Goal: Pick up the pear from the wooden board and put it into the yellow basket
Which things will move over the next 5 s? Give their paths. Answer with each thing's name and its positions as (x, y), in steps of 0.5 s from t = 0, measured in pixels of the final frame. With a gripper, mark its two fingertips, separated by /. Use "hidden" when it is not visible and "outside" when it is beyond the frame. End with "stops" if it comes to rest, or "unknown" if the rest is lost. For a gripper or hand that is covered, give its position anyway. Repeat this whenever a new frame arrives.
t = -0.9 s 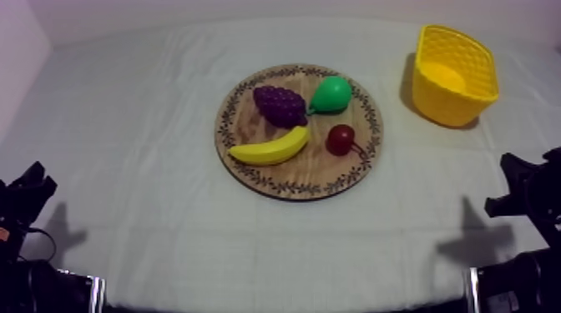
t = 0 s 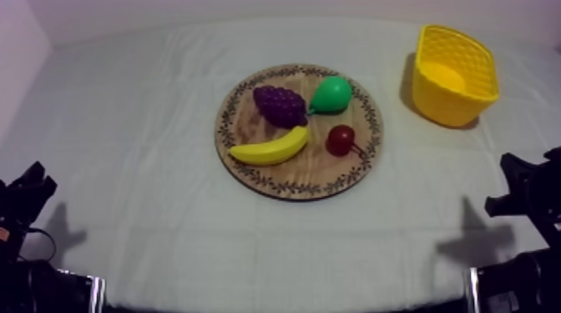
green toy pear: (330, 95) (330, 95) (330, 95) (330, 95) (330, 95) (330, 95) (331, 95) (331, 95) (331, 95) hidden (453, 24)
right gripper: (486, 207)/(504, 157) (511, 141)/(519, 93) (535, 74)/(535, 28) (510, 55)/(510, 13) (454, 68)/(458, 32) (398, 81)/(406, 50) (365, 92)/(375, 63) (349, 101)/(359, 73) (332, 109)/(342, 83) (361, 86)/(370, 62) (434, 46)/(442, 25)

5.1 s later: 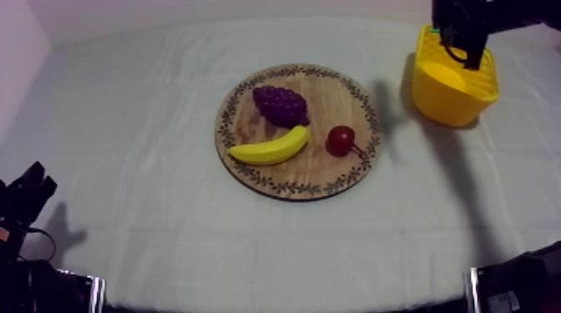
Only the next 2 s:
green toy pear: (453, 24) (469, 54) (448, 72) (448, 80) (449, 88)
right gripper: (450, 38)/(458, 17) (465, 67)/(472, 45) (454, 78)/(465, 50) (466, 121)/(479, 90) (479, 165)/(492, 130)

